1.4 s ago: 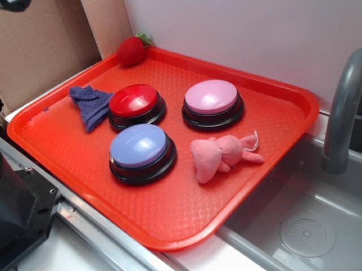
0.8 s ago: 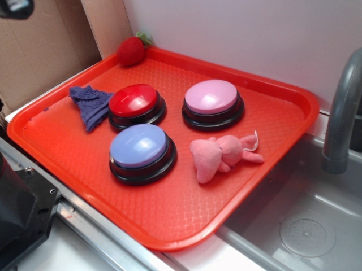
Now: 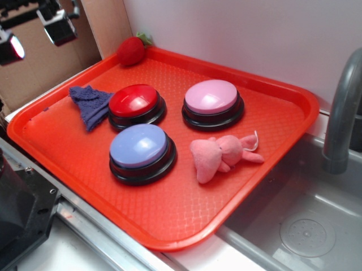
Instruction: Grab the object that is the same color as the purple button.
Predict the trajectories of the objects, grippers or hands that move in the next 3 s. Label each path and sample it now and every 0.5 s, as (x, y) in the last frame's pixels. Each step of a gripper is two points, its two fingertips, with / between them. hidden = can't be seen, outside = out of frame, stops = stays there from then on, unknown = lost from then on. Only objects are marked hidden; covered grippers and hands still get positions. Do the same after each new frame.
purple cloth: (91, 106) (91, 106) (92, 106) (93, 105) (89, 106) (77, 102) (66, 88)
robot's right gripper: (23, 59)/(65, 43) (55, 90)/(90, 72) (77, 105)/(105, 84) (83, 106)/(104, 90) (85, 104)/(99, 95) (78, 88)/(90, 84) (80, 65)/(92, 63)

